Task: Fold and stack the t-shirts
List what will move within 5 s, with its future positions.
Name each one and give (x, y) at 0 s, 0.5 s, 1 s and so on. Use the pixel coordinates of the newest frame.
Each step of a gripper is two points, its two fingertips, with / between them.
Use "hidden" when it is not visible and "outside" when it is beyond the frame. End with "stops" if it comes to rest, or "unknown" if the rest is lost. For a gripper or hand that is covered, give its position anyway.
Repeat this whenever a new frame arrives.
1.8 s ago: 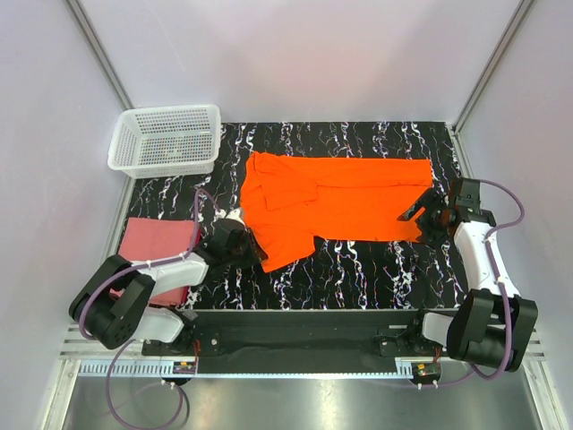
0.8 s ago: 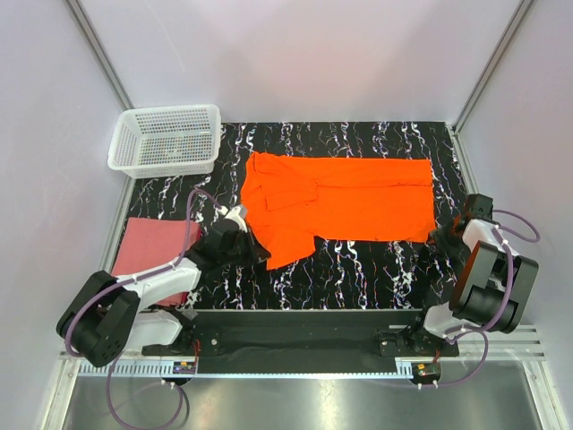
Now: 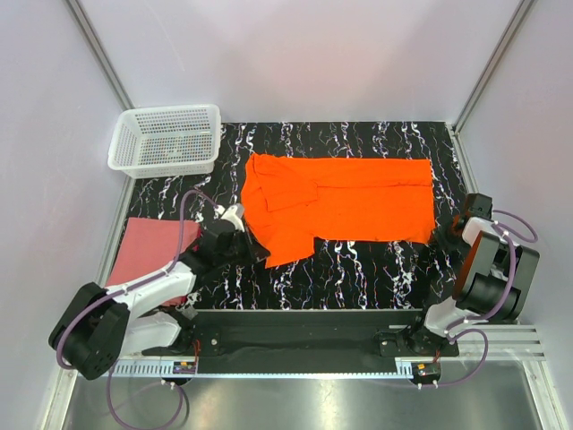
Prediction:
orange t-shirt: (330, 203) (330, 206) (338, 195) (338, 192) stops
robot's left gripper: (269, 253)/(269, 253) (271, 249)/(271, 249) (266, 204)/(266, 204) (265, 190)/(265, 190) (267, 172)/(267, 172) (264, 174)/(264, 174) (265, 175)/(265, 175) (263, 174)/(263, 174) (262, 175)/(267, 171) (256, 172)/(263, 168) (257, 200)/(259, 198)
robot's right gripper: (430, 243)/(430, 243) (431, 241)/(431, 241) (435, 211)/(435, 211) (431, 199)/(431, 199) (430, 197)/(430, 197) (429, 194)/(429, 194) (428, 194)/(428, 194) (427, 191)/(427, 191) (429, 177)/(435, 186) (414, 182)/(423, 192) (415, 203)/(418, 206)

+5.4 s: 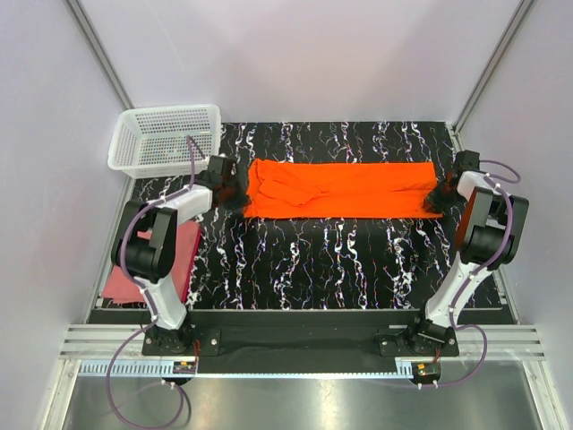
orange t-shirt: (342, 190) (342, 190) (342, 190) (334, 201) (330, 209) (329, 211) (322, 215) (318, 216) (318, 216) (309, 214) (305, 217)
robot's left gripper: (248, 204)/(250, 202) (284, 184)/(288, 182) (285, 198)/(288, 197) (284, 182)/(286, 181) (277, 172)/(280, 171) (297, 182)/(298, 181) (298, 164)/(299, 163) (293, 164)/(295, 163) (290, 161)/(291, 160) (295, 174)/(296, 174) (293, 177)/(293, 176)
robot's right gripper: (424, 208)/(428, 211) (412, 192)/(423, 202) (370, 196)/(370, 196) (355, 213)/(355, 213) (330, 226)/(330, 226) (347, 225)/(347, 225) (316, 253)/(316, 253) (302, 251)/(302, 251) (336, 231)/(336, 231) (325, 259)/(325, 259) (323, 261)/(323, 261)

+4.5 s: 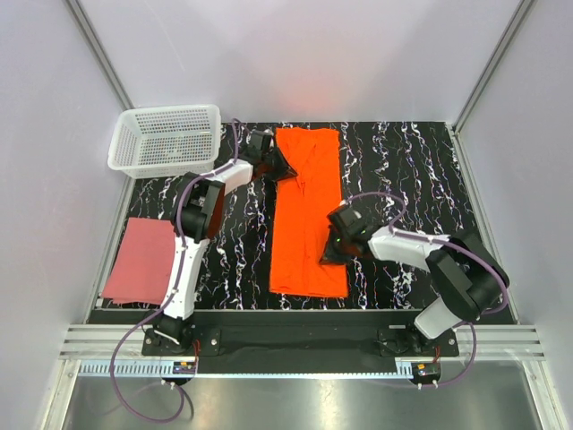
robot's left gripper: (296, 174)/(296, 174) (292, 177)/(293, 177) (273, 179)/(282, 175) (258, 259)/(267, 257) (254, 268)/(262, 267) (255, 268)/(263, 266) (266, 269)/(272, 268) (272, 286)/(276, 286) (267, 290)/(272, 289) (259, 291)/(268, 289) (261, 292)/(271, 289)
robot's right gripper: (322, 262)/(322, 262) (324, 260)/(324, 260) (329, 252)/(336, 254) (305, 278)/(315, 280) (294, 287)/(300, 289) (291, 286)/(293, 287) (296, 287)/(296, 287) (300, 292)/(300, 292) (301, 295)/(304, 296) (317, 294)/(329, 298) (339, 299)/(353, 307)

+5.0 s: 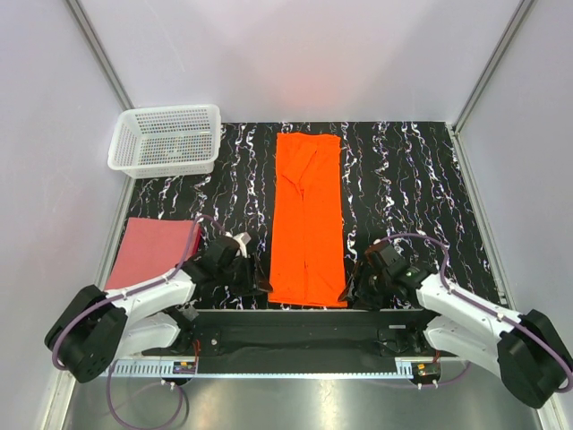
orange t-shirt: (308, 221) (308, 221) (308, 221) (307, 222) (306, 218) (306, 201) (306, 191) (306, 189) stops
robot's left gripper: (262, 292)/(272, 289) (265, 293)/(273, 290) (267, 296)/(275, 294) (271, 298)/(271, 298) (270, 298)/(270, 298) (279, 229)/(279, 229) (275, 196)/(275, 196) (273, 191)/(279, 189) (280, 195)/(288, 193) (282, 195)/(289, 192) (273, 194)/(282, 190)
robot's right gripper: (339, 299)/(352, 307) (334, 300)/(345, 306) (334, 300)/(345, 306) (341, 304)/(341, 304) (340, 298)/(340, 298) (334, 234)/(334, 234) (335, 197)/(335, 197) (334, 189)/(341, 194) (332, 200)/(339, 204) (330, 193)/(332, 194) (345, 181)/(348, 184)

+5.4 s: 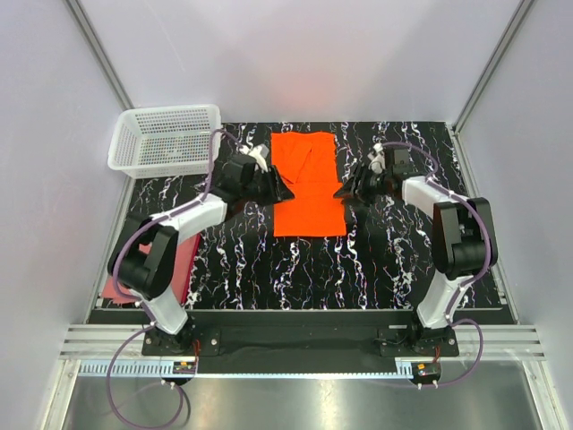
orange t-shirt: (308, 185) (304, 193) (311, 227) (311, 227) (311, 227) (311, 227) (311, 227) (311, 227) (311, 227) (312, 230) (312, 242)
robot's left gripper: (284, 198)/(293, 195) (276, 236)/(283, 234) (262, 269)/(272, 267) (260, 280)/(272, 273) (273, 291)/(285, 280) (277, 295)/(281, 281) (277, 290)/(280, 278) (280, 288)/(282, 277) (281, 287)/(283, 278) (283, 282)/(283, 282) (281, 299)/(281, 299)
robot's right gripper: (334, 196)/(342, 202) (333, 232)/(337, 237) (339, 268)/(346, 275) (348, 261)/(360, 274) (349, 262)/(364, 276) (351, 274)/(361, 292) (347, 274)/(353, 292) (348, 276)/(351, 287) (348, 276)/(351, 285) (350, 282)/(350, 282) (355, 297)/(355, 297)

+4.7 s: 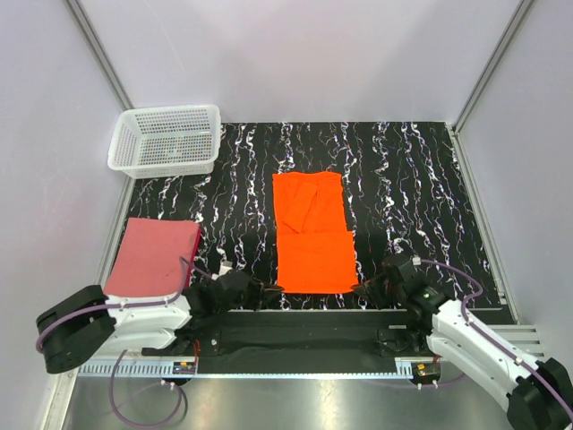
orange t-shirt: (313, 234) (312, 247) (313, 249) (310, 228) (307, 217) (306, 206) (307, 199) (308, 201) (307, 217) (306, 244) (304, 241)
robot's left gripper: (281, 288)/(281, 288) (281, 307)/(281, 307) (283, 304)/(283, 304) (276, 248)/(276, 248) (268, 203)/(268, 203) (273, 178)/(273, 178) (275, 175)/(275, 175) (278, 201)/(278, 201) (268, 238)/(268, 238) (270, 255)/(270, 255) (265, 200)/(265, 200)
robot's right gripper: (353, 289)/(353, 289) (357, 300)/(357, 300) (358, 302)/(358, 302) (348, 249)/(348, 249) (341, 200)/(341, 200) (338, 181)/(338, 181) (339, 181)/(339, 181) (340, 205)/(340, 205) (342, 246)/(342, 246) (350, 264)/(350, 264) (347, 211)/(347, 211)

